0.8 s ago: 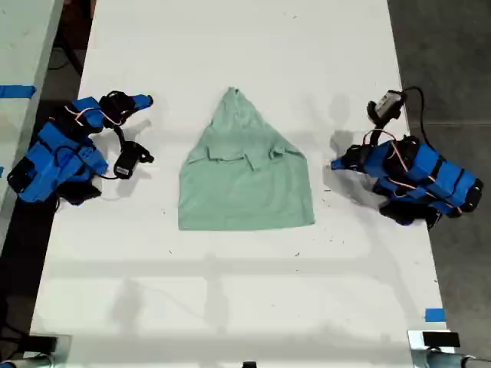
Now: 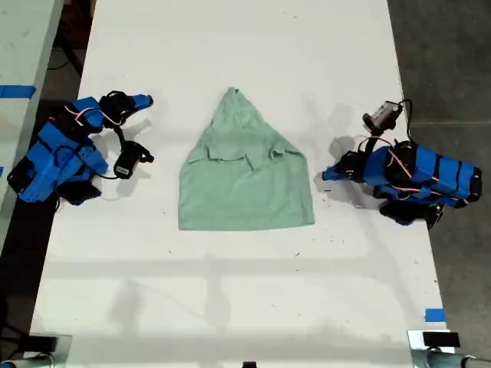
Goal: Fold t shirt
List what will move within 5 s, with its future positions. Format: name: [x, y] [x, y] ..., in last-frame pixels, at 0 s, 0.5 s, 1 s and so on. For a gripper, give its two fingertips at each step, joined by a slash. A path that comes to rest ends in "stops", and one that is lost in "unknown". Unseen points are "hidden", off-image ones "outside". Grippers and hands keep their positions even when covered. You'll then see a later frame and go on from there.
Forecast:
green t-shirt: [243, 175] [243, 175] [243, 175] [239, 175] [234, 175] stops
robot's right gripper: [326, 176]/[326, 176] [320, 196]/[305, 191] [315, 184]/[301, 180] [309, 179]/[308, 179] [267, 175]/[266, 175] [250, 175]/[232, 175] [305, 154]/[301, 153] [328, 160]/[327, 160] [333, 163]/[332, 162] stops

